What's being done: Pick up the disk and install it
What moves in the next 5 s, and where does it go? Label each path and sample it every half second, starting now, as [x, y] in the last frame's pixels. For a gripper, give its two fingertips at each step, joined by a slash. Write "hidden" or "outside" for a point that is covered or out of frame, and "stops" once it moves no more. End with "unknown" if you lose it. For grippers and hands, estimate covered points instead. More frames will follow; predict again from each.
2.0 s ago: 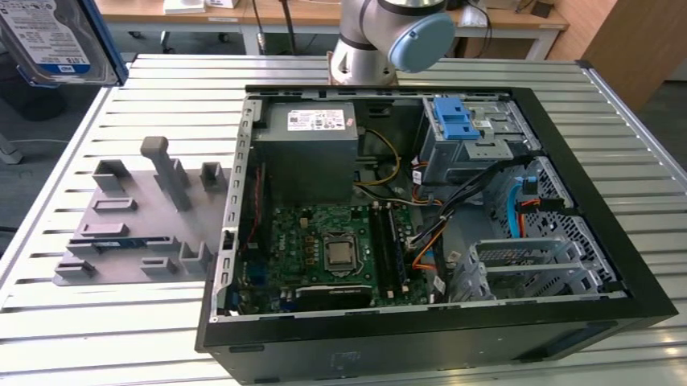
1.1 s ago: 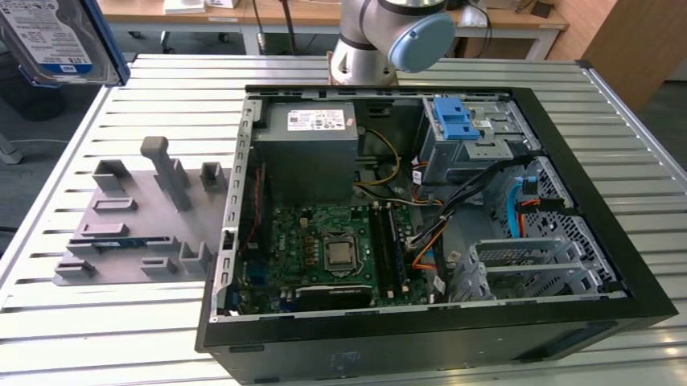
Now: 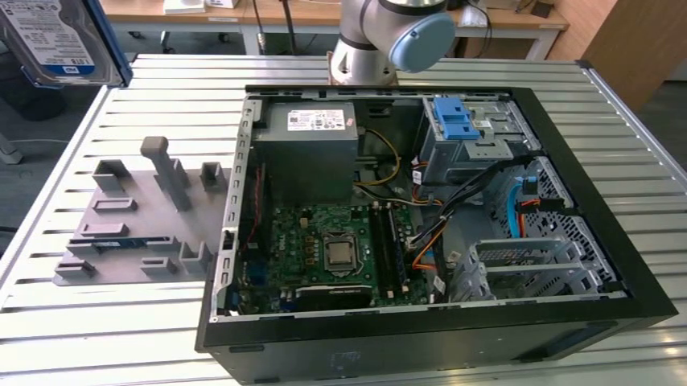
hard disk in blue caddy: [55, 25] [56, 26] [59, 27] [64, 30] [67, 33] [67, 37] [67, 41] [68, 44] [75, 45] [82, 45] [89, 45]
gripper: outside outside outside outside outside outside outside outside [16, 0]/[0, 14] [24, 0]/[9, 14] [34, 0]/[19, 14]

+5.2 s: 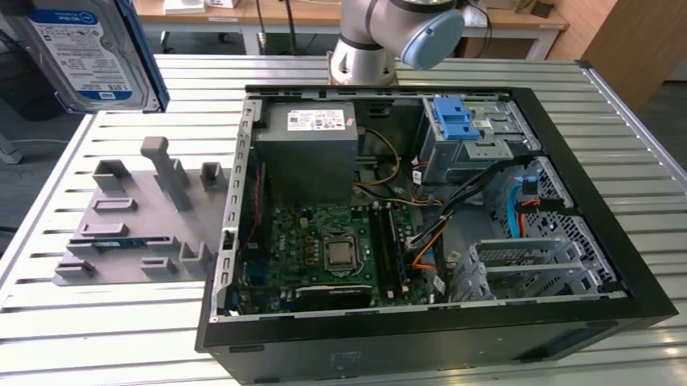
hard disk in blue caddy: [92, 45] [101, 45] [110, 45] [119, 45] [127, 45] [136, 45] [144, 45] [153, 45] [162, 45] [170, 45] [180, 45]
gripper: [37, 1]/[23, 14] [47, 1]/[32, 15] [57, 1]/[43, 15] [67, 1]/[54, 15] [76, 1]/[64, 15] [86, 1]/[75, 15] [96, 2]/[84, 15] [105, 2]/[94, 16] [114, 2]/[104, 16] [125, 2]/[115, 16] [136, 3]/[127, 16]

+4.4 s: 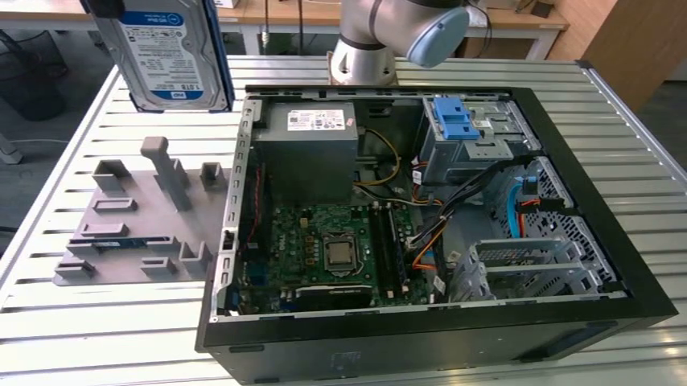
hard disk in blue caddy: [169, 45] [178, 45] [188, 45] [198, 45] [208, 45] [215, 45] [222, 45] [229, 45] [237, 45] [245, 45] [253, 45]
gripper: [123, 2]/[113, 16] [134, 3]/[125, 16] [145, 3]/[137, 16] [156, 3]/[148, 17] [167, 3]/[159, 17] [175, 4]/[168, 17] [182, 4]/[175, 17] [188, 4]/[182, 17] [198, 4]/[192, 18] [207, 4]/[201, 18] [217, 5]/[212, 18]

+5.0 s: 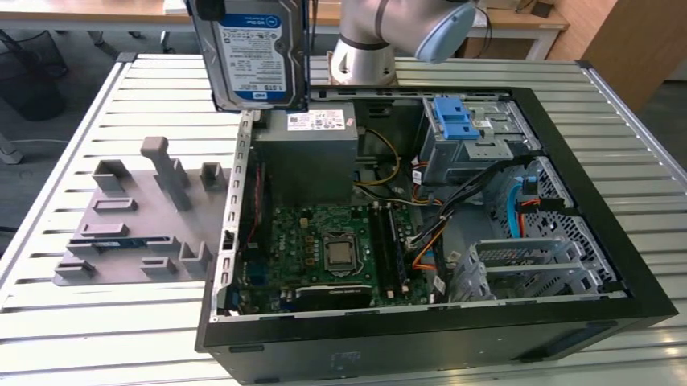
hard disk in blue caddy: [253, 45] [264, 45] [275, 45] [286, 45] [297, 45] [301, 52] [304, 62] [306, 71] [313, 79] [339, 80] [356, 81]
gripper: [217, 5]/[212, 18] [228, 5]/[224, 19] [241, 6]/[238, 19] [257, 6]/[254, 19] [266, 6]/[264, 20] [266, 13]/[264, 27] [265, 24]/[263, 39] [264, 36]/[262, 53] [276, 42]/[274, 59] [301, 44]/[300, 60] [324, 45]/[325, 62]

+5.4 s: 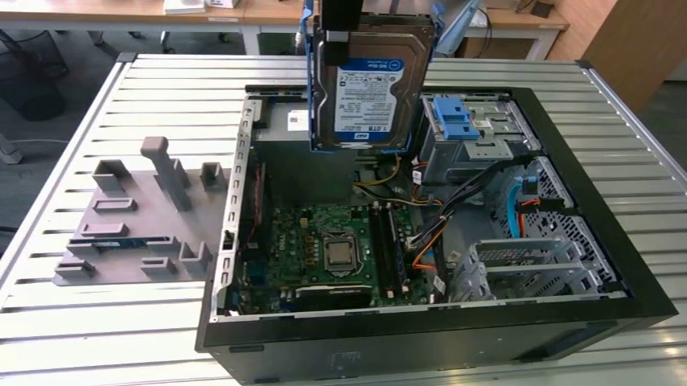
hard disk in blue caddy: [368, 83] [369, 83] [369, 83] [370, 84] [371, 93] [373, 102] [377, 108] [386, 110] [400, 110] stops
gripper: [332, 46]/[333, 63] [333, 46]/[334, 63] [333, 46]/[334, 63] [333, 47]/[334, 64] [334, 55]/[335, 73] [335, 65]/[336, 84] [336, 70]/[337, 90] [349, 71]/[351, 91] [362, 72]/[364, 91] stops

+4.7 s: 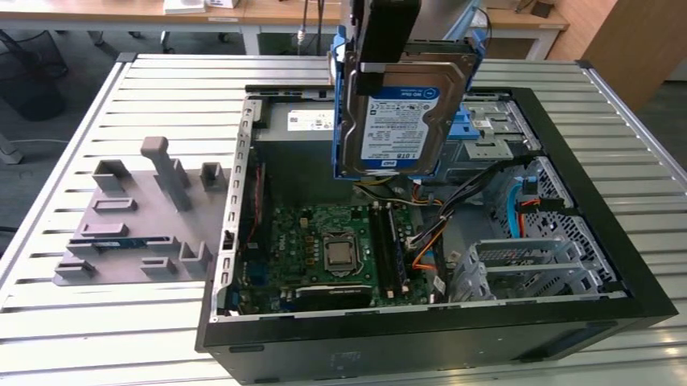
hard disk in blue caddy: [400, 110] [400, 110] [402, 114] [404, 120] [408, 132] [416, 140] [430, 143] [443, 148] [457, 153] [471, 158] [484, 163]
gripper: [362, 72]/[365, 91] [362, 72]/[365, 91] [362, 73]/[365, 93] [364, 81]/[367, 101] [366, 92]/[369, 114] [368, 103]/[371, 126] [384, 104]/[389, 127] [412, 104]/[418, 127] [437, 106]/[445, 128] [440, 116]/[448, 140] [444, 125]/[453, 150]

